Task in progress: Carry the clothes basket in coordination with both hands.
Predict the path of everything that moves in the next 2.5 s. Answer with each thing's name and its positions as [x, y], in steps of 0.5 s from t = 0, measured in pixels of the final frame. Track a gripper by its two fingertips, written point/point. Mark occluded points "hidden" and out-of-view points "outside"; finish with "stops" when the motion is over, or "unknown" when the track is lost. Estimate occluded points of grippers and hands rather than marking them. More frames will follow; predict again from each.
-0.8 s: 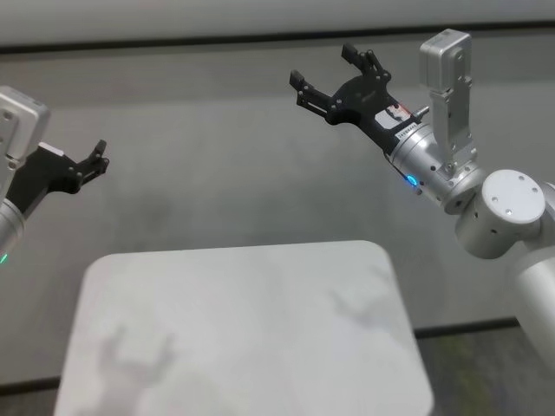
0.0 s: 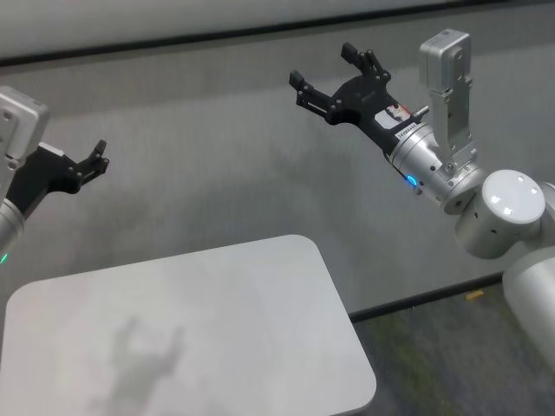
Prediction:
robot's left gripper: [38, 97]/[100, 130] [38, 97]/[100, 130] [38, 97]/[100, 130] [53, 127]/[112, 158] [84, 198]/[134, 227] [105, 236]/[151, 263]
robot's right gripper: [291, 76]/[337, 51] [291, 76]/[337, 51] [291, 76]/[337, 51] [287, 94]/[331, 69] [276, 160]/[316, 136] [275, 212]/[312, 190]

